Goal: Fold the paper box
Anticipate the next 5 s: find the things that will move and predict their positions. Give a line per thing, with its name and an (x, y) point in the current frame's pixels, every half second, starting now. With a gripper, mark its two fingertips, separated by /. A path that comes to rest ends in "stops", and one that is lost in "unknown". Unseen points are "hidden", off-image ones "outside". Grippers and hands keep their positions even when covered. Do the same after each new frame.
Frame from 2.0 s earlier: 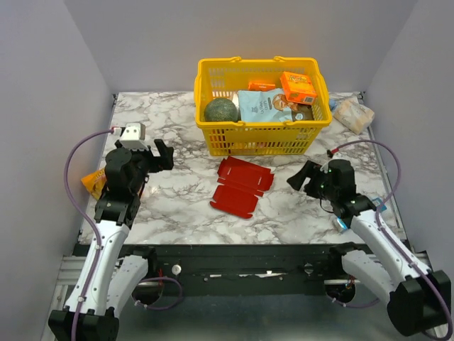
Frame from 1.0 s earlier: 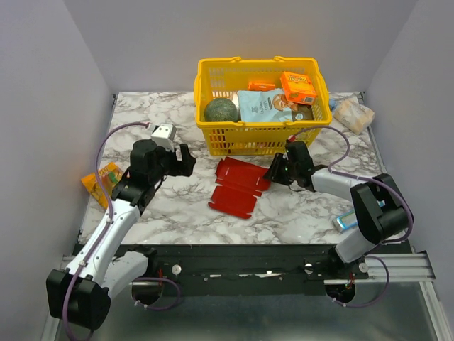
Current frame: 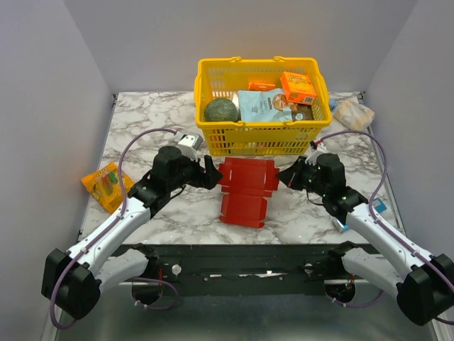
red paper box: (246, 191) (247, 193) (247, 194) (249, 206) (248, 212) (245, 215) (243, 214) (245, 207) stops
robot's left gripper: (205, 168)/(222, 174) (208, 172)/(222, 174) (221, 171)/(221, 171) (228, 180)/(228, 180) (230, 187)/(230, 187) (230, 188)/(230, 188) (229, 189)/(229, 189) (205, 175)/(222, 184) (213, 207)/(223, 210) (224, 213)/(229, 214) (223, 198)/(238, 206)
robot's right gripper: (276, 175)/(276, 175) (278, 176)/(278, 176) (278, 176)/(278, 176) (277, 173)/(290, 170) (259, 193)/(266, 186) (256, 195)/(261, 188) (256, 194)/(256, 194) (255, 189)/(255, 189) (258, 184)/(258, 184) (254, 188)/(254, 188) (254, 187)/(254, 187)

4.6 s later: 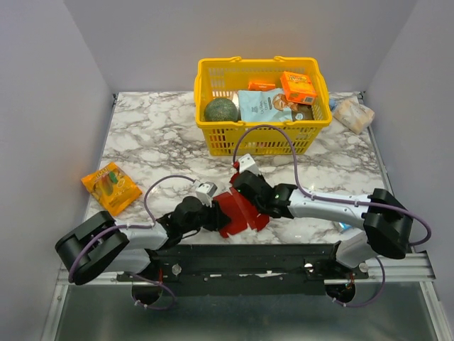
red paper box: (241, 207) (245, 206) (238, 211) (237, 212) (238, 213) (240, 214) (242, 216) (240, 218) (229, 220) (226, 223) (224, 223)
robot's left gripper: (227, 217)/(231, 219) (219, 193)/(235, 200) (213, 188)/(226, 196) (220, 192)/(229, 198) (224, 194)/(231, 199) (228, 198)/(228, 198) (236, 203)/(236, 203) (234, 204)/(234, 204) (227, 196)/(234, 198) (218, 187)/(229, 186) (221, 190)/(232, 187)
robot's right gripper: (254, 188)/(254, 188) (253, 186)/(253, 186) (247, 191)/(247, 191) (245, 193)/(245, 193) (245, 194)/(245, 194) (245, 193)/(245, 193) (245, 188)/(245, 188) (242, 194)/(242, 194) (241, 196)/(241, 196) (238, 198)/(238, 198) (237, 199)/(237, 199)

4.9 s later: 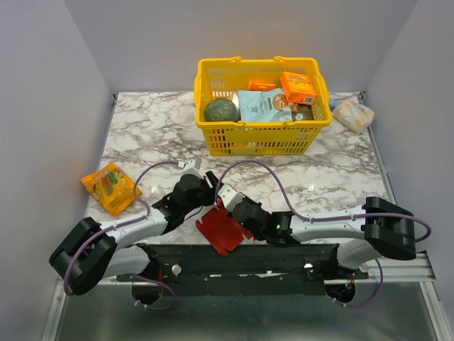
red paper box: (225, 224) (223, 220) (221, 217) (220, 213) (217, 204) (220, 204) (223, 205) (228, 204) (235, 202) (237, 194) (239, 187)
robot's left gripper: (221, 191)/(231, 188) (228, 188)/(232, 187) (233, 187)/(233, 187) (223, 183)/(223, 183) (208, 178)/(208, 178) (211, 180)/(211, 180) (214, 183)/(214, 183) (214, 184)/(214, 184) (214, 188)/(219, 186) (215, 191)/(222, 189) (214, 195)/(226, 193)
robot's right gripper: (238, 198)/(238, 198) (237, 199)/(237, 199) (238, 200)/(238, 199) (231, 203)/(247, 189) (218, 199)/(234, 198) (216, 202)/(226, 210) (223, 196)/(230, 206) (226, 190)/(232, 201) (233, 181)/(238, 192) (234, 182)/(239, 191) (235, 177)/(237, 182)

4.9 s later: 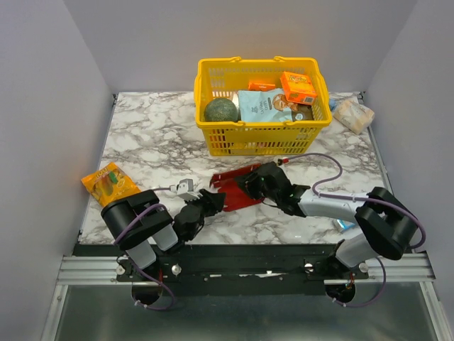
red paper box: (239, 187) (239, 185) (238, 184) (236, 182) (230, 182) (229, 183) (229, 183) (230, 185) stops
robot's left gripper: (215, 194)/(225, 192) (203, 186)/(217, 183) (204, 160)/(217, 161) (209, 169)/(221, 170) (200, 164)/(216, 165) (195, 168)/(210, 166) (197, 168)/(212, 166) (196, 168)/(212, 166) (201, 169)/(208, 169) stops
robot's right gripper: (235, 178)/(238, 183) (237, 171)/(241, 177) (251, 163)/(260, 169) (263, 165)/(274, 168) (262, 169)/(273, 172) (259, 174)/(271, 176) (255, 190)/(262, 191) (257, 199)/(260, 199) stops

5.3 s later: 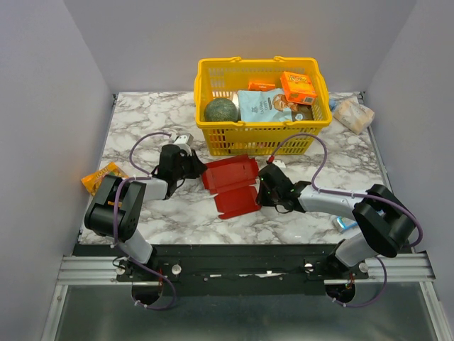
red paper box: (233, 186) (236, 184) (242, 198) (246, 204) (250, 211) (255, 217) (258, 219) (266, 214) (267, 212) stops
robot's left gripper: (205, 166)/(206, 166) (211, 162)/(211, 162) (222, 172)/(222, 172) (227, 181)/(227, 181) (234, 188)/(234, 188) (238, 192)/(238, 192) (240, 194)/(240, 194) (237, 191)/(245, 202) (225, 171)/(243, 187) (235, 180)/(248, 193) (229, 183)/(242, 195)
robot's right gripper: (257, 199)/(260, 200) (256, 199)/(261, 200) (262, 183)/(280, 187) (257, 181)/(267, 192) (258, 176)/(265, 190) (259, 186)/(266, 200) (259, 191)/(263, 200) (262, 196)/(262, 196) (261, 194)/(261, 194) (259, 192)/(259, 192) (258, 191)/(258, 191)

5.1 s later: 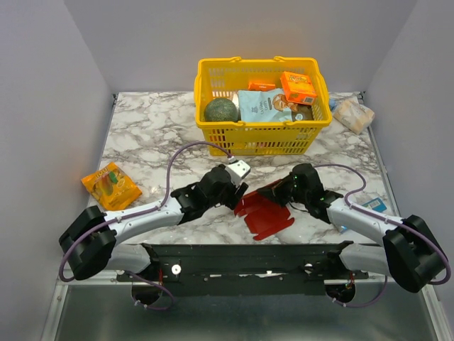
robot's left gripper: (229, 183)/(242, 195) (232, 185)/(243, 195) (231, 188)/(241, 197) (232, 190)/(242, 200) (234, 192)/(243, 201) (233, 194)/(242, 201) (231, 195)/(240, 203) (233, 208)/(241, 216) (228, 199)/(239, 210) (223, 195)/(233, 203) (223, 191)/(234, 200)

